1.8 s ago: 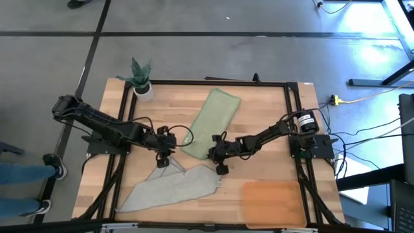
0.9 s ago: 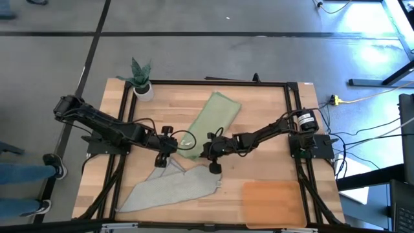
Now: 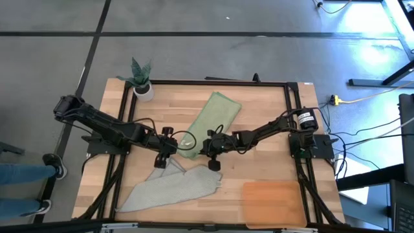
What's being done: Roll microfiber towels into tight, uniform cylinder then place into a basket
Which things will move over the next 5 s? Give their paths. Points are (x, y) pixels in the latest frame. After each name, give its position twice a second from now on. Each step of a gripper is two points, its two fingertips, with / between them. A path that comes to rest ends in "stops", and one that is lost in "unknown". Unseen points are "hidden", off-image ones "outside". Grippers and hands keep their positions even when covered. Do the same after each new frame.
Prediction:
robot's left gripper: (176, 150)/(176, 153) (177, 150)/(176, 154) (182, 152)/(181, 157) (184, 151)/(183, 155) (186, 152)/(185, 156) (184, 154)/(184, 155) (180, 154)/(180, 154) (182, 150)/(182, 150) (184, 151)/(184, 154) (187, 152)/(186, 156) (186, 153)/(186, 157)

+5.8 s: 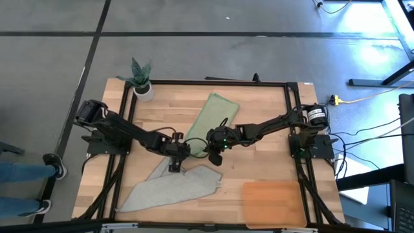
robot's left gripper: (186, 153)/(185, 157) (185, 155)/(184, 158) (183, 155)/(183, 155) (185, 146)/(185, 146) (189, 144)/(189, 144) (194, 143)/(194, 143) (197, 142)/(197, 142) (200, 140)/(200, 142) (194, 131)/(194, 134) (192, 129)/(193, 132) (191, 132)/(191, 135)
robot's right gripper: (203, 151)/(203, 150) (203, 150)/(203, 150) (206, 154)/(206, 153) (210, 153)/(210, 153) (216, 150)/(216, 150) (224, 147)/(225, 146) (226, 147)/(227, 145) stops

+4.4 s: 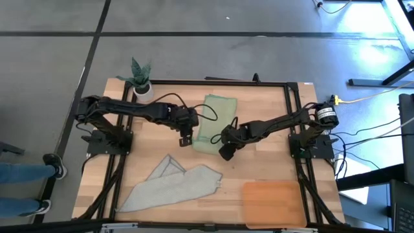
robot's left gripper: (192, 128)/(193, 131) (192, 132)/(193, 135) (185, 137)/(186, 139) (184, 137)/(185, 140) (182, 137)/(182, 140) stops
robot's right gripper: (226, 149)/(230, 145) (226, 149)/(230, 145) (226, 148)/(230, 144) (226, 148)/(229, 144) (226, 146)/(230, 143) (230, 138)/(234, 135) (221, 158)/(222, 151) (220, 158)/(220, 151) (223, 156)/(223, 150) (225, 156)/(226, 150) (225, 154)/(225, 153)

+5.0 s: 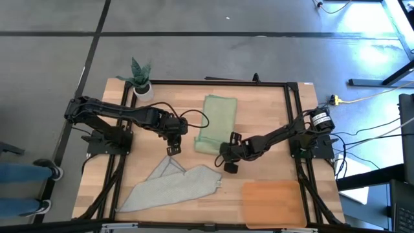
robot's left gripper: (179, 138)/(180, 141) (180, 138)/(181, 141) (181, 141)/(182, 144) (184, 143)/(184, 147) stops
robot's right gripper: (225, 154)/(225, 153) (223, 159)/(223, 159) (220, 155)/(220, 155) (217, 150)/(217, 150) (221, 139)/(221, 139) (222, 144)/(223, 144) (225, 138)/(226, 138) (230, 139)/(230, 139) (226, 138)/(229, 138) (226, 137)/(230, 136) (225, 127)/(229, 127)

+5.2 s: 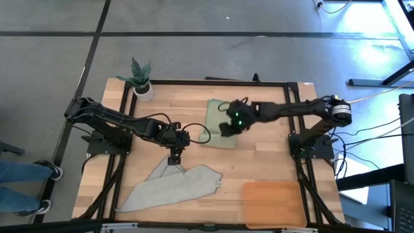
robot's left gripper: (185, 146)/(185, 149) (185, 145)/(185, 148) (185, 145)/(185, 148) (187, 145)/(187, 148) (195, 139)/(195, 142) (205, 134)/(205, 137) (204, 134)/(204, 137) (200, 135)/(199, 138) (201, 140)/(200, 143) (203, 146)/(202, 149) (203, 146)/(202, 149)
robot's right gripper: (221, 137)/(224, 136) (214, 143)/(217, 141) (213, 135)/(217, 134) (218, 137)/(222, 135) (220, 129)/(223, 127) (225, 132)/(228, 130) (225, 134)/(229, 132) (227, 147)/(229, 143) (228, 158)/(229, 153) (229, 161)/(229, 156) (228, 159)/(228, 151)

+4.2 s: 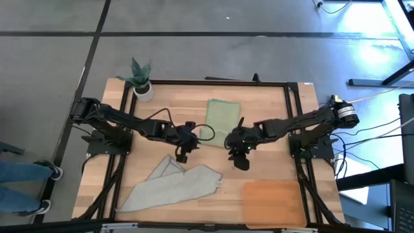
robot's right gripper: (229, 160)/(229, 155) (229, 162)/(229, 155) (227, 157)/(227, 149) (227, 158)/(227, 150) (227, 158)/(227, 150) (227, 158)/(227, 150) (227, 158)/(227, 150) (227, 158)/(227, 150) (227, 156)/(227, 148) (227, 152)/(228, 144) (228, 150)/(229, 142)

